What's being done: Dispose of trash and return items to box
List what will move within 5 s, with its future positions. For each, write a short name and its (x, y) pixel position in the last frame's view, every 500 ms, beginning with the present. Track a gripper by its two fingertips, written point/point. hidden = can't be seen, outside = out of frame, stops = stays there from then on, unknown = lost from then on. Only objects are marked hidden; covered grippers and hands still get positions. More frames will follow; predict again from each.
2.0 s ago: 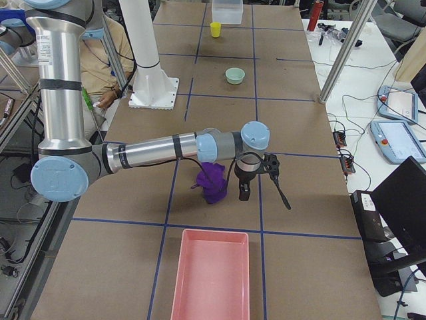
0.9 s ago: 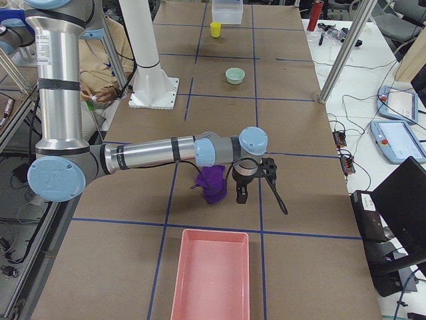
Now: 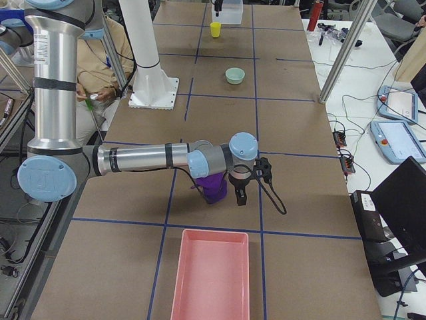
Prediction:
yellow cup: (216, 29) (216, 29) (216, 29) (216, 29) (215, 29) (215, 29) hidden hidden hidden hidden (226, 2)
robot's left gripper: (220, 14)/(217, 19) (217, 15)/(214, 20) (217, 18)/(214, 24) (218, 23)/(215, 28) (217, 28)/(214, 32) (216, 32)/(215, 33) (217, 30)/(216, 30) (224, 17)/(224, 17) outside outside (227, 2)/(227, 3)
robot's right gripper: (236, 182)/(240, 202) (236, 181)/(239, 201) (235, 180)/(239, 201) (235, 180)/(239, 200) (234, 180)/(238, 200) (234, 179)/(238, 199) (234, 178)/(238, 198) (234, 176)/(238, 196) stops

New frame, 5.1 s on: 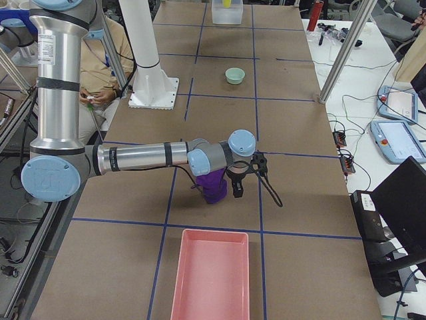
purple cloth: (212, 183) (212, 183) (212, 183) (212, 183) (212, 183) (212, 183) (212, 183) (212, 182) (212, 182) (212, 182) (214, 191)
robot's left gripper: (226, 3)/(226, 4) (225, 7)/(225, 7) (223, 9)/(223, 9) (223, 9)/(222, 10) (229, 4)/(228, 6) outside outside outside/(246, 0) (248, 2)/(247, 6) (248, 4)/(247, 7) (247, 13)/(246, 16)
robot's right gripper: (232, 174)/(236, 194) (232, 174)/(236, 194) (232, 174)/(236, 194) (232, 174)/(236, 194) (232, 173)/(236, 193) (232, 171)/(237, 191) (234, 162)/(236, 181) (221, 151)/(220, 168) (213, 158)/(211, 173) (213, 165)/(212, 171) (218, 163)/(218, 164)

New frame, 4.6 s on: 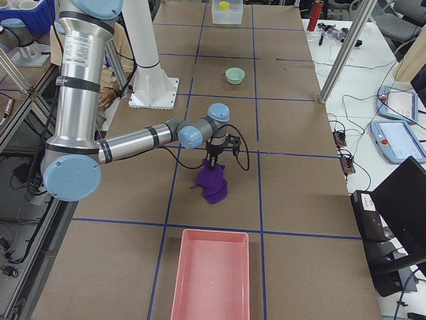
pale green bowl: (235, 76) (235, 76) (235, 76) (235, 76) (235, 76) (235, 76) (235, 76) (234, 76) (233, 75) (233, 73) (241, 46)
purple cloth: (212, 182) (215, 193) (219, 205) (216, 234) (208, 275) (206, 286) (204, 294) stops
robot's left gripper: (248, 4)/(247, 8) (246, 16)/(246, 19) (242, 36)/(243, 40) (237, 49)/(239, 53) (236, 53)/(238, 57) (233, 57)/(235, 62) (227, 67)/(230, 73) (228, 69)/(230, 76) (229, 73)/(230, 76) (232, 70)/(232, 70) (247, 40)/(247, 40)
robot's right gripper: (213, 166)/(213, 170) (220, 164)/(219, 165) (221, 185)/(221, 187) (217, 221)/(217, 222) (212, 265)/(212, 267) (205, 280)/(205, 284) (214, 265)/(216, 288) (218, 258)/(222, 287) (215, 258)/(219, 287) (219, 252)/(223, 280) (232, 224)/(236, 250)

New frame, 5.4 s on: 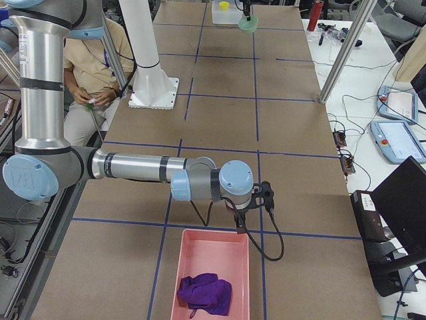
pale green bowl: (248, 24) (241, 12) (234, 1) (230, 1) (230, 2) (230, 3) (230, 6) (231, 10) (231, 14) stops
robot's left gripper: (248, 17)/(248, 17) outside outside outside (233, 1)/(232, 2) (232, 3)/(232, 3) (232, 3)/(232, 4) (235, 1)/(232, 4) outside outside outside/(243, 4)
robot's right gripper: (239, 197)/(242, 221) (239, 190)/(242, 213) (238, 189)/(241, 212) (234, 188)/(237, 211) (233, 188)/(236, 211) (233, 188)/(236, 211) (233, 188)/(237, 211) (233, 187)/(237, 211) (234, 188)/(238, 211) (233, 184)/(236, 207) (232, 176)/(233, 198)

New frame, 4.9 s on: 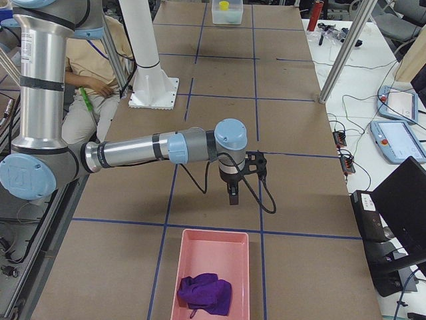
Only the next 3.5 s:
robot's left gripper: outside/(243, 2) (244, 3)/(242, 8) (240, 1)/(237, 7) outside/(232, 5) outside/(232, 5) outside/(232, 5) (235, 1)/(230, 6) (239, 0)/(234, 5)
robot's right gripper: (231, 178)/(233, 200) (232, 174)/(233, 196) (233, 174)/(234, 195) (232, 174)/(234, 195) (232, 172)/(234, 193) (234, 170)/(237, 191) (234, 171)/(238, 192) (230, 173)/(233, 195)

